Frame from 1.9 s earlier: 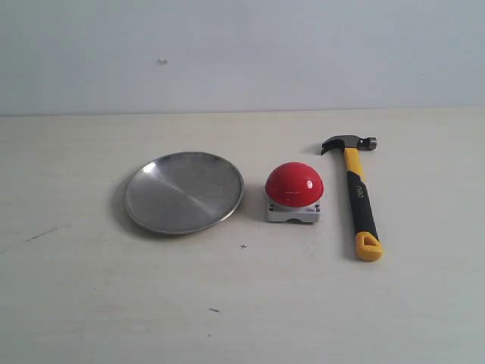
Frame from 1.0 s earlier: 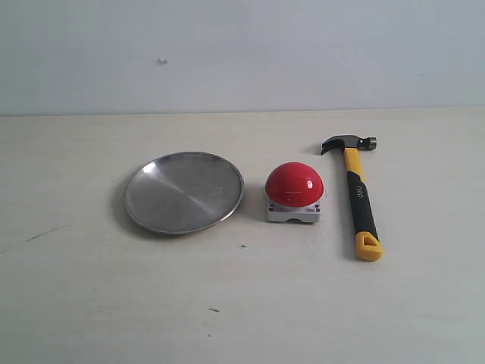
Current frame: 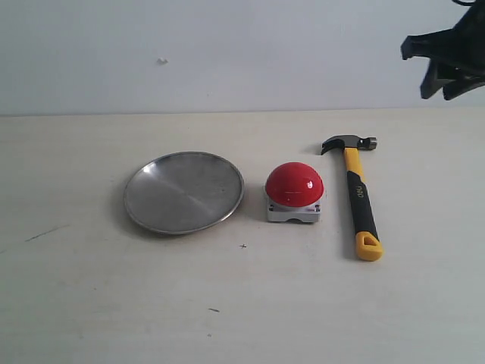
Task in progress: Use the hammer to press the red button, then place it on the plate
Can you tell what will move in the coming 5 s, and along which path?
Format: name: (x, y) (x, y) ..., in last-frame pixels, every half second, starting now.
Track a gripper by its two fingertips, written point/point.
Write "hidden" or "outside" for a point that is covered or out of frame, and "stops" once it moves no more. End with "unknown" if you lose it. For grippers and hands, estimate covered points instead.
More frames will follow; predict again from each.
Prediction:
yellow and black claw hammer: (358, 194) (358, 194) (358, 194) (359, 194) (362, 195) (372, 198) (392, 207) (399, 237) (324, 267) (280, 237) (264, 198)
robot's right gripper: (417, 95)/(441, 98) (348, 134)/(378, 140) (332, 137)/(362, 137) (331, 159)/(360, 159) (333, 165)/(363, 165) (340, 166)/(357, 165) (345, 154)/(363, 153) (356, 180)/(376, 182) (304, 182)/(320, 192) (267, 149)/(284, 158) (247, 124)/(264, 132)

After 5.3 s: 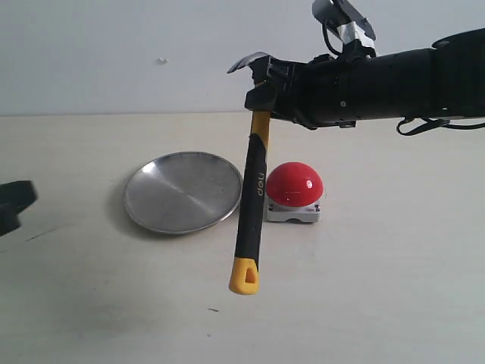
yellow and black claw hammer: (254, 174) (270, 171) (263, 183) (257, 180) (254, 178) (253, 177) (255, 178) (263, 180) (272, 177) (277, 176) (283, 175)
robot's left gripper: (30, 192)/(30, 192) (186, 181)/(203, 183) (215, 196)/(244, 209) (218, 191)/(251, 204) (242, 215)/(274, 230) (256, 222)/(276, 232) (255, 222)/(270, 229) (254, 223)/(268, 230) (255, 214)/(268, 221) (255, 214)/(269, 221) (256, 208)/(270, 215)
robot's right gripper: (246, 99)/(263, 108) (265, 102)/(283, 111) (264, 124)/(281, 132) (253, 108)/(270, 118) (254, 108)/(271, 118) (254, 108)/(270, 118) (254, 109)/(270, 121) (255, 137)/(286, 153) (255, 135)/(293, 154) (261, 152)/(304, 168) (263, 148)/(314, 164)

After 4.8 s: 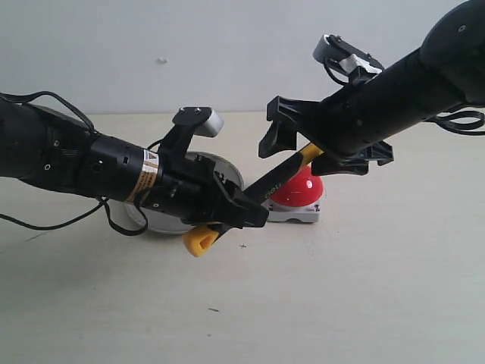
yellow and black claw hammer: (281, 175) (286, 174) (268, 136) (172, 141) (172, 164) (207, 182) (252, 205) (269, 201) (258, 181) (261, 170) (260, 106)
robot's left gripper: (255, 214)/(269, 220) (257, 209)/(270, 216) (241, 174)/(257, 180) (150, 177)/(169, 177) (153, 201)/(176, 202) (189, 222)/(214, 227) (230, 240)/(254, 249) (239, 240)/(261, 248) (244, 177)/(268, 183) (246, 132)/(272, 138) (257, 171)/(280, 177)
robot's right gripper: (259, 151)/(309, 170) (273, 129)/(328, 144) (440, 123)/(442, 123) outside outside outside outside stops

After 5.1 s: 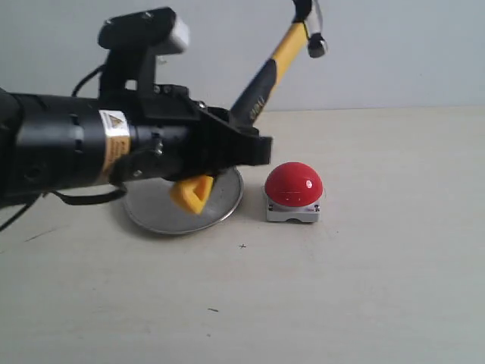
yellow and black claw hammer: (259, 91) (140, 133) (118, 135) (131, 160) (154, 166) (165, 172) (170, 176) (173, 183) (175, 186) (177, 192) (177, 193)
robot's left gripper: (231, 132)/(254, 135) (126, 168)/(141, 160) (116, 171)/(124, 158) (138, 190)/(147, 178) (158, 191)/(166, 180) (171, 198)/(179, 187) (176, 201)/(185, 189) (177, 209)/(186, 197) (180, 212)/(189, 200) (181, 219)/(194, 203) (181, 222)/(197, 201)

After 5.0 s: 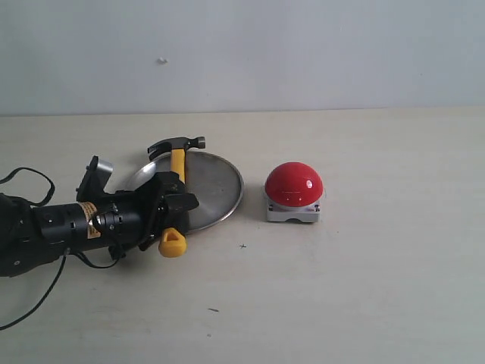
robot's left gripper: (181, 222)/(197, 201) (182, 223)/(200, 198) (183, 224)/(203, 196) (179, 222)/(200, 194) (176, 223)/(199, 197) (153, 210)/(171, 186) (110, 99)/(110, 98) outside outside outside outside

